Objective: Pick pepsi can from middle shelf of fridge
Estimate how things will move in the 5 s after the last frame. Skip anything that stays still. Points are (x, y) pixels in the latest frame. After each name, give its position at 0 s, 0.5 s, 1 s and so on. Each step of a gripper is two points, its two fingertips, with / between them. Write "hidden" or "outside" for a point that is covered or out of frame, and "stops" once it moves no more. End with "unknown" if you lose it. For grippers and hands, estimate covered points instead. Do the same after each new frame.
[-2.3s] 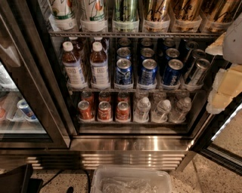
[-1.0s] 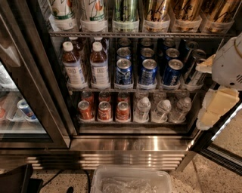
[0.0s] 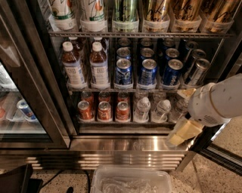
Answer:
robot gripper: (169, 145)/(178, 92) (154, 137)/(173, 89) (153, 132)/(173, 85) (142, 131)/(168, 88) (132, 131)/(163, 90) (129, 120)/(165, 83) (129, 116)/(166, 82) (128, 114)/(166, 83) (128, 106)/(167, 79) (133, 97)/(166, 77) (134, 91)/(166, 75)

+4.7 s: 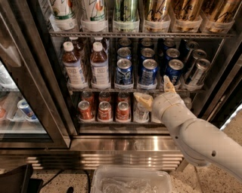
robot gripper: (134, 94)/(166, 76) (134, 90)/(165, 75) (135, 87)/(163, 75) (135, 84)/(163, 74) (134, 83)/(161, 74) (134, 81)/(158, 73) (135, 78)/(158, 72) (135, 75)/(158, 69) (134, 72)/(157, 66) stops

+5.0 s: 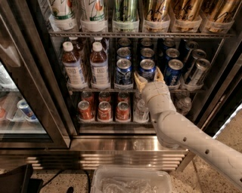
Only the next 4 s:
blue Pepsi can: (147, 73) (146, 72) (145, 67) (148, 74) (151, 80) (170, 84) (185, 78) (169, 86) (154, 94)
robot gripper: (135, 72)/(157, 67) (135, 72)/(157, 66) (133, 67)/(156, 61) (136, 74)/(160, 66) (139, 82)/(163, 71) (156, 86)/(184, 74) (170, 80)/(199, 66) (155, 90)/(182, 73) (141, 100)/(166, 81)

